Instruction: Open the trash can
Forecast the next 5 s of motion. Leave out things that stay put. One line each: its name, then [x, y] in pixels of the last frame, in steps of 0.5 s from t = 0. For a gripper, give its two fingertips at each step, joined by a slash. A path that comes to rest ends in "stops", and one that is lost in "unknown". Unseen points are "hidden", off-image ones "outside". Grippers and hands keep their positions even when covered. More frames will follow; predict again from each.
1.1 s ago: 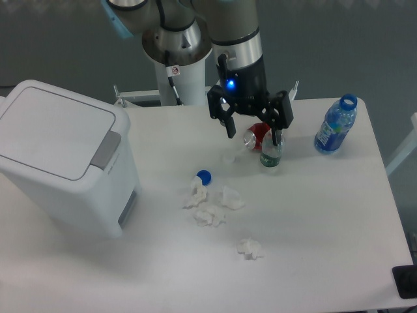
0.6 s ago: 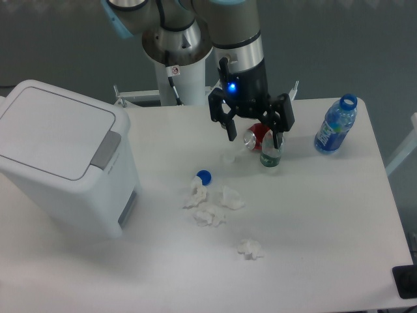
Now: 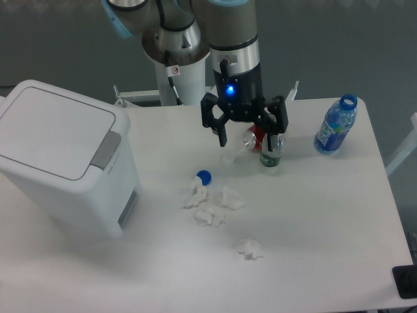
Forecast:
gripper: [269, 149]/[225, 145] [267, 149]/[221, 150] [226, 158]/[179, 161] [192, 162]/[143, 160] [169, 169]/[120, 161] [178, 167]/[131, 159] [169, 164]/[123, 154] [162, 163]/[115, 152] [160, 165]/[113, 153] stops

